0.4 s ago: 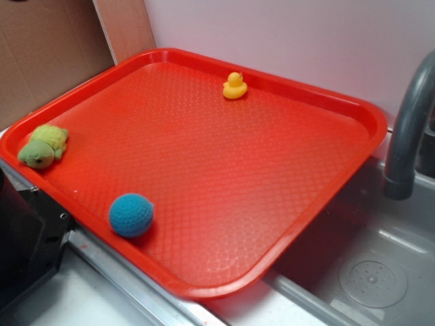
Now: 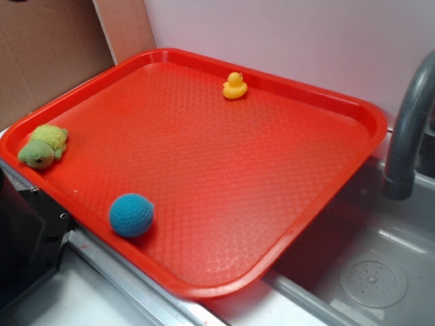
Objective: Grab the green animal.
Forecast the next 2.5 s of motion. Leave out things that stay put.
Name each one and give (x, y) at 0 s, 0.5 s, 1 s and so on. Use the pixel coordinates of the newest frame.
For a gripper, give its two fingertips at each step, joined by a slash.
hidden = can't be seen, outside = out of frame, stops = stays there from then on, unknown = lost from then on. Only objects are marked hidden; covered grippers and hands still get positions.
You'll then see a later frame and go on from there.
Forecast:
green plush turtle: (43, 147) (43, 147) (43, 147) (44, 122) (44, 81) (44, 49)
robot's right gripper: outside/(29, 1) (15, 57)/(67, 66) (1, 104)/(51, 104) (44, 153)/(85, 154) (48, 137)/(80, 139) (58, 50)/(92, 54)

